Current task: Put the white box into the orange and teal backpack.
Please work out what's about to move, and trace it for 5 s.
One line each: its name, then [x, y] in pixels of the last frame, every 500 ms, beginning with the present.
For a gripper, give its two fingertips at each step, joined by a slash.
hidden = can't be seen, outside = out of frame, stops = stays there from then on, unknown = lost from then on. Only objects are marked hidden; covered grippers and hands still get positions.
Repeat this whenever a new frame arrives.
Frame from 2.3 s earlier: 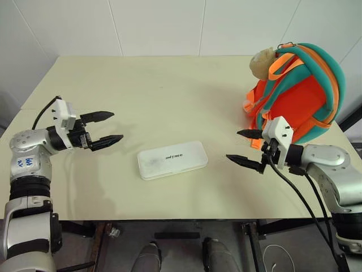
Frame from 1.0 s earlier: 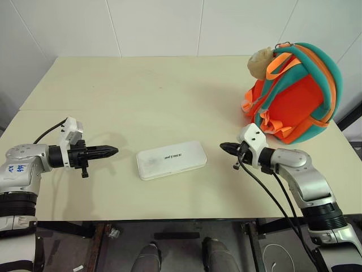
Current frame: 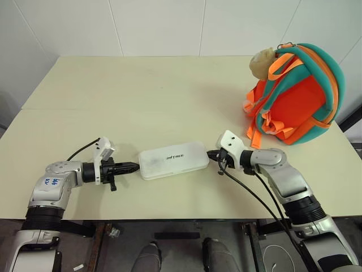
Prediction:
white plastic box: [174, 160] [181, 165] [189, 173] [190, 176] [189, 176] [189, 176] [189, 176] [189, 176] [189, 175] [190, 173] [191, 167]
left gripper: [139, 165]/[140, 167] [146, 161]/[146, 163] [152, 173]/[152, 175] [152, 176]/[152, 178] [153, 173]/[153, 175] [143, 166]/[147, 175] [149, 168]/[145, 172] [156, 166]/[150, 174] [167, 165]/[160, 175] [171, 166]/[166, 173] [170, 161]/[167, 166]
right gripper: [207, 152]/[207, 154] [216, 165]/[216, 167] [225, 168]/[225, 170] [226, 173]/[226, 175] [226, 175]/[226, 176] [233, 163]/[231, 174] [235, 156]/[230, 178] [235, 154]/[229, 177] [232, 154]/[226, 177] [235, 146]/[226, 168] [259, 126]/[243, 138]

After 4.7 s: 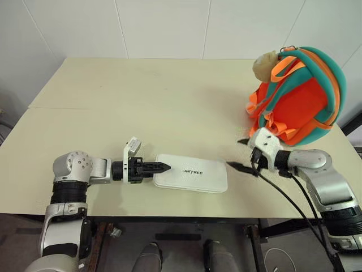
white plastic box: [191, 173] [191, 163] [190, 144] [172, 122] [146, 104] [134, 96] [133, 94] [118, 76] [122, 81] [126, 86] [131, 90]
orange and teal backpack: [296, 95] [296, 95] [296, 94] [293, 92] [250, 97] [218, 121] [218, 132] [221, 135] [221, 135] stops
beige plush keychain: [262, 63] [262, 63] [261, 63] [258, 61] [210, 69] [171, 104] [173, 135] [180, 142] [181, 142] [182, 142] [184, 138]
left gripper: [171, 167]/[167, 172] [170, 158]/[166, 163] [168, 141]/[164, 147] [152, 122]/[150, 129] [129, 104]/[128, 112] [118, 97]/[117, 105] [114, 97]/[113, 104] [93, 85]/[93, 90] [93, 89]/[94, 90] [92, 93]/[95, 90] [100, 98]/[100, 87]
right gripper: [237, 141]/[226, 162] [274, 116]/[254, 121] [280, 91]/[259, 94] [271, 76]/[256, 78] [225, 73]/[220, 73] [200, 113]/[197, 112] [206, 152]/[203, 152] [213, 153]/[210, 153] [213, 151]/[210, 152] stops

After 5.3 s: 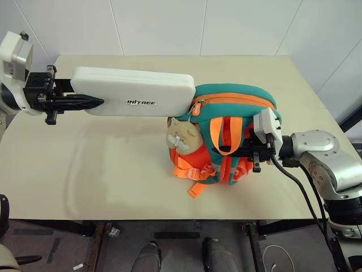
white plastic box: [134, 92] [135, 85] [150, 103] [180, 122] hidden hidden hidden hidden hidden hidden hidden
orange and teal backpack: [223, 131] [226, 128] [226, 132] [222, 130] [221, 128] [217, 128] [216, 128] stops
beige plush keychain: [184, 137] [189, 130] [190, 138] [184, 138] [182, 134] [180, 134] [180, 134] [181, 139] [181, 140] [168, 119] [149, 121]
left gripper: [104, 101]/[102, 86] [106, 94]/[105, 79] [121, 108]/[122, 92] [154, 122]/[158, 108] [192, 139]/[197, 125] [163, 135]/[166, 105] [166, 143]/[171, 106] [178, 149]/[179, 124] [181, 139]/[180, 129] [166, 106]/[165, 99] [143, 108]/[143, 104]
right gripper: [214, 149]/[211, 150] [225, 148]/[222, 148] [221, 151]/[218, 151] [217, 147]/[214, 148] [213, 145]/[210, 146] [211, 143]/[208, 143] [210, 143]/[207, 143] [208, 143]/[206, 144] [208, 144]/[205, 145] [209, 146]/[207, 147] [210, 149]/[207, 149]

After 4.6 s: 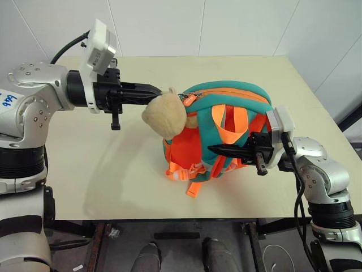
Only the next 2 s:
beige plush keychain: [165, 114] [145, 123] [149, 144] [151, 148] [153, 151]
left gripper: [162, 98]/[162, 91] [139, 110]/[139, 108] [139, 138]/[139, 135] [139, 135]/[137, 124] [139, 133]/[134, 114]
right gripper: [210, 147]/[207, 147] [210, 150]/[208, 150] [209, 150]/[206, 150] [234, 147]/[231, 160] [260, 143]/[255, 169]

